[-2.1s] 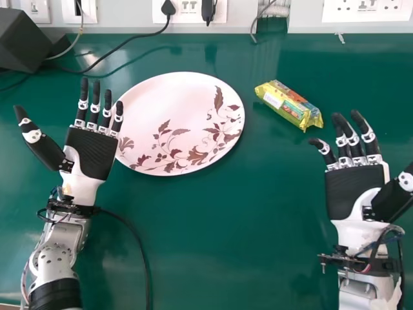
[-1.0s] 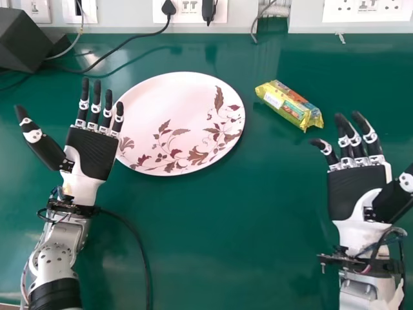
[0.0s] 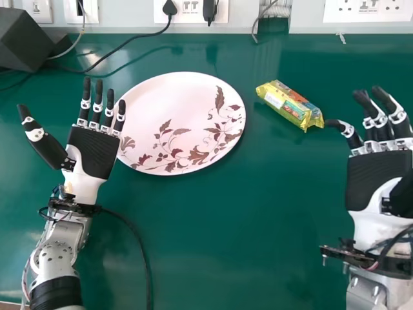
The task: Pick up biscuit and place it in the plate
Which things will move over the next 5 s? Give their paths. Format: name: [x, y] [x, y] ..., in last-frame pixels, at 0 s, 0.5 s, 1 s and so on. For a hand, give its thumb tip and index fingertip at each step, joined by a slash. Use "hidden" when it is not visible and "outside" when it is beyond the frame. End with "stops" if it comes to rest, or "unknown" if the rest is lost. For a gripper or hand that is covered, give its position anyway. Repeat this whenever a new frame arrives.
right robot hand: [412, 119]/[376, 88] [412, 100]/[370, 79] [403, 88]/[353, 66] [362, 81]/[332, 60] [328, 83]/[322, 57] [307, 86]/[314, 57] [292, 90]/[312, 56] [279, 95]/[315, 47] [269, 97]/[319, 35] [265, 95]/[318, 27] [264, 93]/[313, 27]

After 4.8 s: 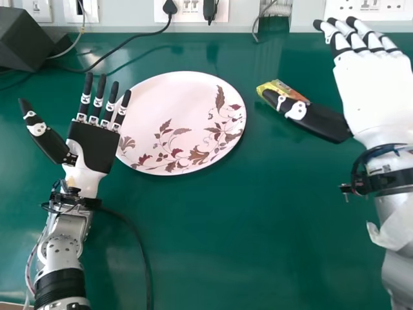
right robot hand: [264, 92]/[316, 23] [265, 95]/[308, 32] [261, 99]/[301, 46] [257, 107]/[294, 61] [261, 112]/[295, 70] [265, 116]/[297, 77] [267, 119]/[299, 84] [268, 122]/[299, 90] [269, 122]/[300, 92] [269, 119]/[300, 89] [270, 114]/[303, 85]

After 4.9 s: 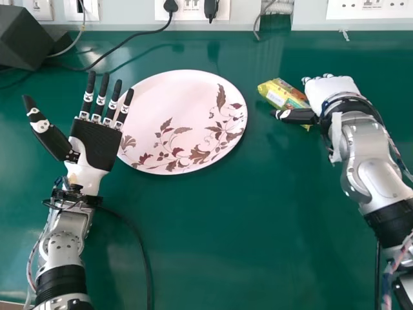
yellow biscuit packet: [291, 103] [291, 103] [292, 103] [291, 102] [292, 101] [293, 100] [295, 99] [293, 100] [292, 100] [294, 93] [290, 86]
left robot hand: [25, 96]/[92, 72] [25, 96]/[92, 72] [21, 97]/[88, 71] [22, 97]/[88, 72] [20, 99]/[84, 71] [18, 101]/[78, 70] [16, 103]/[73, 68] [16, 104]/[73, 69] stops
right robot hand: [271, 113]/[303, 85] [268, 116]/[299, 88] [266, 119]/[297, 91] [266, 117]/[298, 91] [270, 113]/[299, 90] [276, 109]/[301, 90] [282, 105]/[302, 90] [280, 106]/[301, 91] [278, 107]/[301, 91] [280, 101]/[304, 84] [276, 95]/[302, 77]

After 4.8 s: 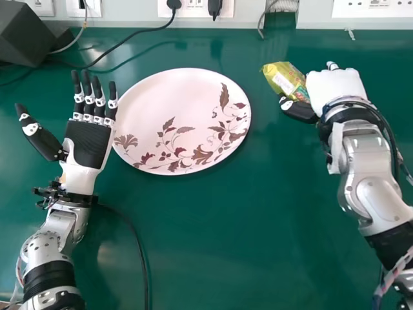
yellow biscuit packet: [296, 88] [281, 83] [266, 78] [249, 74] [228, 75] [210, 83] [198, 92] [193, 101] [188, 111] [182, 121] [179, 123]
right robot hand: [281, 96]/[307, 79] [268, 93]/[294, 74] [255, 89]/[280, 68] [240, 86]/[266, 64] [220, 89]/[245, 66] [203, 96]/[226, 73] [193, 106]/[213, 82] [189, 114]/[207, 91] [183, 123]/[200, 101] [177, 133]/[193, 111] [173, 134]/[188, 112]

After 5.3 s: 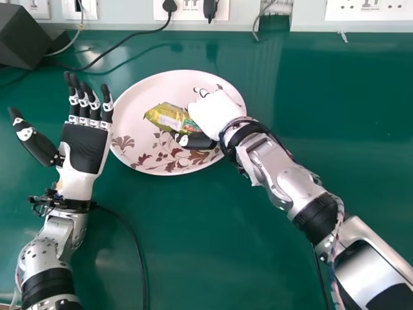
yellow biscuit packet: [177, 121] [178, 124] [180, 127] [182, 130] stops
left robot hand: [11, 108]/[66, 72] [12, 102]/[76, 70] [9, 99]/[74, 66] [7, 96]/[72, 62] [9, 93]/[72, 61] [12, 92]/[74, 61] [15, 92]/[76, 62] [19, 91]/[77, 63] stops
right robot hand: [172, 132]/[187, 111] [171, 136]/[186, 111] [171, 139]/[188, 113] [175, 142]/[195, 116] [184, 131]/[205, 104] [186, 124]/[207, 99] [197, 116]/[219, 92] [211, 108]/[234, 84] [226, 99]/[247, 77] [245, 89]/[261, 71] [271, 85]/[277, 69]

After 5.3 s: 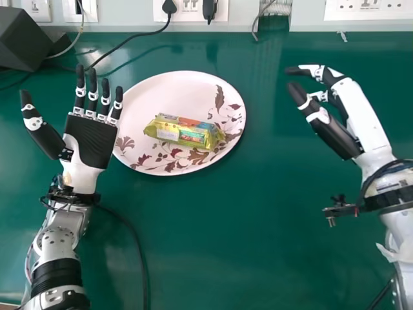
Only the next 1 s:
left robot hand: [23, 91]/[79, 65] [23, 91]/[81, 65] [15, 95]/[76, 67]
right robot hand: [288, 85]/[286, 70] [326, 82]/[297, 72] [365, 87]/[312, 75]

